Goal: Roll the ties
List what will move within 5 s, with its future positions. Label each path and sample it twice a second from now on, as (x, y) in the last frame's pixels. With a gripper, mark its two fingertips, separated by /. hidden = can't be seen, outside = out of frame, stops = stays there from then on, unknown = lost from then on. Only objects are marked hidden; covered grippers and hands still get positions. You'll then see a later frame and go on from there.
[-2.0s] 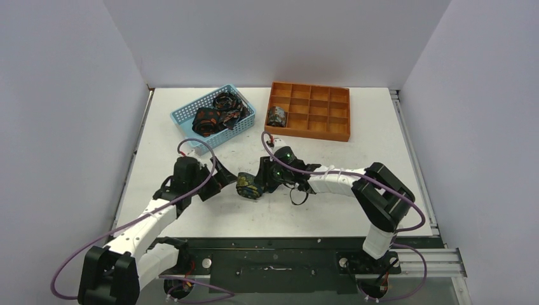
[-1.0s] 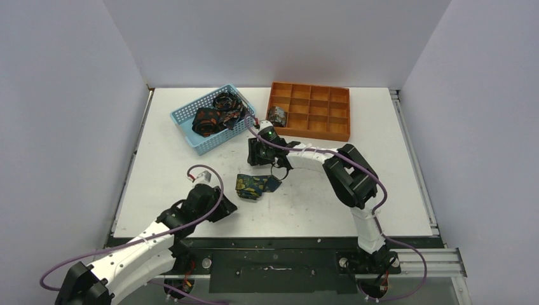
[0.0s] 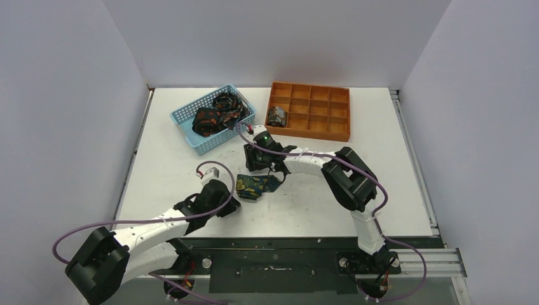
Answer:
robot's left gripper: (239, 204)/(240, 204) (249, 202)/(249, 202) (256, 196)/(256, 196) (256, 193)/(256, 193) (252, 198)/(253, 198) (219, 175)/(229, 169) (223, 177)/(232, 169) (226, 180)/(236, 170) (233, 184)/(246, 174) (233, 178)/(246, 169) (221, 183)/(233, 175)
robot's right gripper: (246, 166)/(253, 163) (246, 168)/(252, 165) (247, 170)/(253, 168) (251, 170)/(257, 169) (262, 155)/(271, 154) (266, 173)/(279, 174) (259, 181)/(271, 184) (253, 173)/(264, 174) (254, 175)/(265, 176) (257, 171)/(270, 173) (272, 143)/(285, 144)

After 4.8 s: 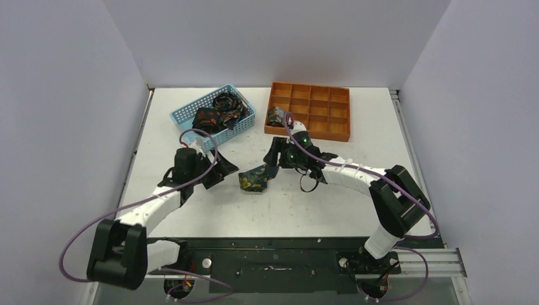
green floral tie: (256, 179) (256, 179) (256, 179) (256, 179) (256, 179) (257, 179) (259, 179) (262, 184) stops
orange compartment tray: (309, 111) (309, 111) (309, 111) (309, 111) (309, 116) (303, 121) (293, 131) (291, 141) stops
gray patterned rolled tie: (277, 116) (277, 116) (277, 116) (277, 116) (277, 122) (271, 127) (261, 142) (259, 156) (259, 160) stops
robot's left gripper: (225, 177)/(237, 168) (219, 190)/(231, 181) (218, 192)/(230, 183) (224, 197)/(236, 190) (230, 204)/(243, 199) (233, 194)/(246, 192) (242, 193)/(254, 191) (253, 194)/(264, 194) (249, 200)/(254, 200) (255, 208)/(255, 208) (260, 196)/(260, 196)
robot's right gripper: (265, 159)/(278, 159) (286, 114)/(300, 116) (306, 120)/(319, 122) (305, 125)/(311, 126) (305, 132)/(306, 132) (299, 136)/(300, 136) (289, 147)/(289, 147) (289, 161)/(290, 161) stops

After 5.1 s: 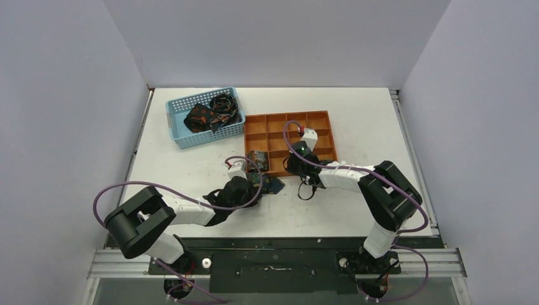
green floral tie: (264, 185) (266, 190) (269, 201) (269, 201) (269, 201) (269, 201) (269, 201) (268, 201) (268, 201) (276, 183) (286, 157)
orange compartment tray: (290, 143) (290, 148) (295, 153) stops
gray patterned rolled tie: (259, 161) (260, 166) (266, 175) stops
robot's left gripper: (261, 194)/(261, 194) (259, 202)/(261, 202) (243, 205)/(250, 205) (231, 197)/(247, 191) (238, 204)/(250, 195) (248, 206)/(259, 198) (259, 205)/(268, 200) (265, 206)/(269, 202) (267, 205)/(269, 204) (265, 200)/(267, 199) (285, 161)/(287, 161)
robot's right gripper: (288, 164)/(288, 164) (277, 162)/(289, 163) (293, 170)/(312, 171) (285, 166)/(291, 166) (271, 198)/(272, 198) (275, 198)/(276, 198) (276, 198)/(277, 198) (276, 199)/(277, 199) (275, 199)/(276, 199) (296, 168)/(310, 169) (345, 158)/(359, 169)

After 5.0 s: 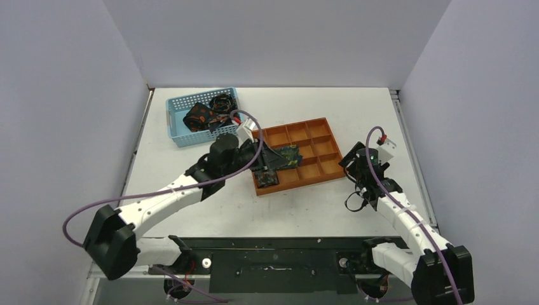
green floral tie: (286, 157) (290, 154) (289, 166) (289, 178) (286, 187) (280, 188) (273, 179) stops
orange compartment tray: (296, 156) (295, 157) (293, 162) (292, 167) (290, 171) (288, 171) (285, 165) stops
gray patterned rolled tie: (266, 176) (266, 177) (264, 184) (261, 190) (259, 194) (255, 191) (249, 178) (247, 174) stops
robot's left gripper: (284, 161)/(287, 161) (288, 157)/(291, 156) (291, 169)/(294, 167) (284, 183)/(288, 182) (278, 193)/(283, 193) (274, 190)/(278, 191) (265, 178)/(269, 180) (265, 180)/(269, 182) (269, 182)/(277, 184) (259, 175)/(283, 179) (225, 164)/(251, 165)
robot's right gripper: (345, 158)/(359, 169) (340, 168)/(347, 174) (341, 178)/(345, 182) (338, 182)/(342, 186) (335, 181)/(345, 190) (332, 178)/(337, 180) (327, 187)/(330, 189) (325, 187)/(327, 189) (325, 186)/(328, 188) (320, 184)/(336, 193) (323, 163)/(344, 169)

